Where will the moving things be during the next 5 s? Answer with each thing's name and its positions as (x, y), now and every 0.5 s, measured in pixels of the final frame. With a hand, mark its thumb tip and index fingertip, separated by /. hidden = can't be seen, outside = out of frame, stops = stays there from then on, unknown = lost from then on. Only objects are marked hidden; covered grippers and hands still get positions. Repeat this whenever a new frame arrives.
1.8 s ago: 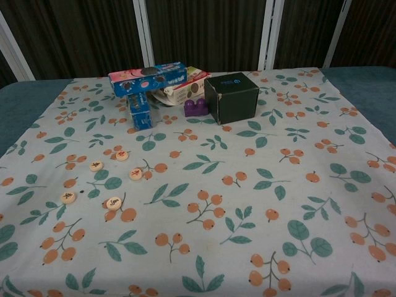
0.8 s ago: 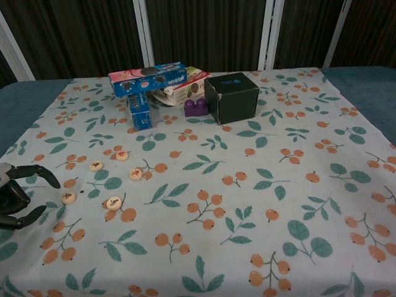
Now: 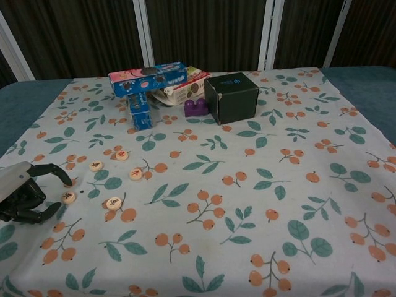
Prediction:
wooden Chinese chess piece with black character: (69, 198) (69, 198) (69, 198) (79, 175) (90, 164) (96, 161) (96, 163) (96, 163) (96, 163) hidden hidden
left robot hand: (61, 204)/(71, 185) (64, 206)/(73, 190) (67, 206)/(75, 192) (78, 182)/(84, 169) (89, 170)/(94, 158) (95, 167)/(99, 156) (96, 168)/(101, 155) (103, 159)/(109, 144) (116, 157)/(121, 142) (119, 161)/(123, 149) (121, 162)/(125, 151)

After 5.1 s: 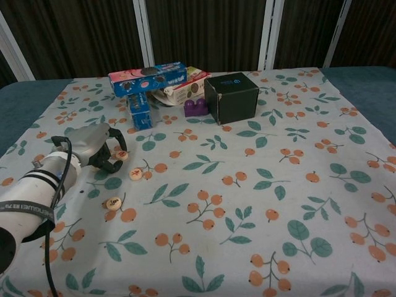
wooden Chinese chess piece with red character: (122, 156) (121, 156) (118, 144) (100, 151) (97, 155) (95, 158) (94, 158) (94, 158) hidden hidden hidden
left robot hand: (121, 162)/(126, 151) (121, 162)/(124, 151) (117, 150)/(121, 139) (98, 157)/(103, 146) (96, 161)/(100, 150) (94, 164)/(99, 153) (93, 165)/(100, 149) (110, 166)/(120, 147) (129, 180)/(136, 161) (133, 181)/(139, 168) (134, 181)/(139, 170)

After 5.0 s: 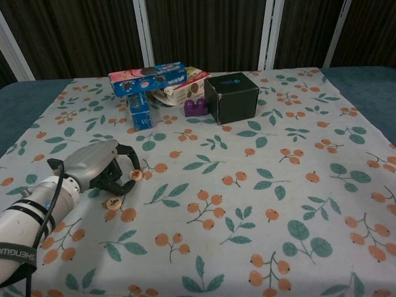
wooden Chinese chess piece with red character: (136, 175) (107, 138) (95, 150) (94, 154) stops
wooden Chinese chess piece with black character: (114, 204) (114, 204) (114, 204) (114, 204) (114, 204) (114, 204) (114, 204) (114, 205) (112, 205) (104, 165) (96, 135)
left robot hand: (134, 181)/(139, 170) (106, 144)/(110, 132) (93, 156)/(97, 144) (93, 160)/(97, 149) (95, 162)/(101, 148) (98, 176)/(108, 158) (103, 205)/(113, 186) (109, 216)/(118, 199) (109, 214)/(117, 199) (103, 173)/(108, 160) (95, 142)/(99, 130)

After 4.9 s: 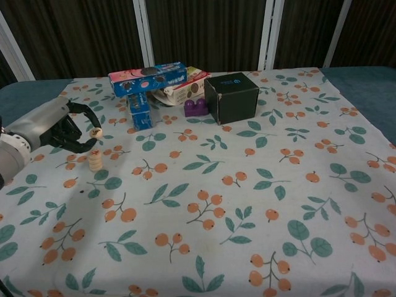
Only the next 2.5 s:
wooden Chinese chess piece with black character: (96, 133) (96, 145) (94, 148) stops
left robot hand: (95, 140)/(99, 128) (95, 151)/(99, 139) (93, 154)/(97, 143) (92, 157)/(96, 145) (90, 152)/(96, 137) (87, 144)/(94, 124)

